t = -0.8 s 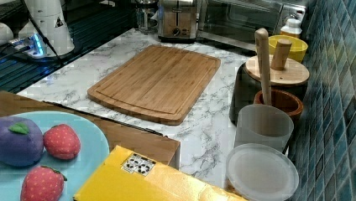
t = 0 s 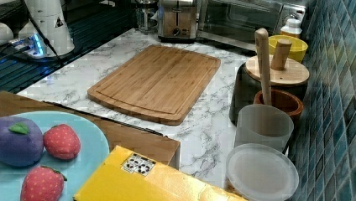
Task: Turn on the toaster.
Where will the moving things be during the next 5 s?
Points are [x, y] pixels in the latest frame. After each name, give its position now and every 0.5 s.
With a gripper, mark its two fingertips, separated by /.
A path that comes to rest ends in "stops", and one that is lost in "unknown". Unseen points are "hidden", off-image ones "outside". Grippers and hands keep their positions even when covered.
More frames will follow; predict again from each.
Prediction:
black toaster lever: [177, 11] [177, 11] [177, 11] [177, 11] [177, 11] [177, 11] [177, 13] [177, 18] [177, 24] stops
robot gripper: outside outside outside outside outside outside [175, 12]/[179, 12] [175, 16]/[179, 16] [176, 22]/[180, 22] [176, 19]/[180, 19] [177, 17]/[181, 17]

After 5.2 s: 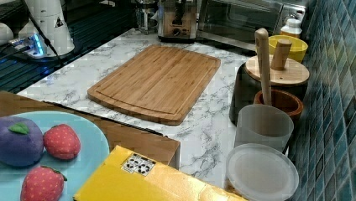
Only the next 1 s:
robot gripper: [177, 16]/[181, 16] [177, 4]/[181, 4] outside

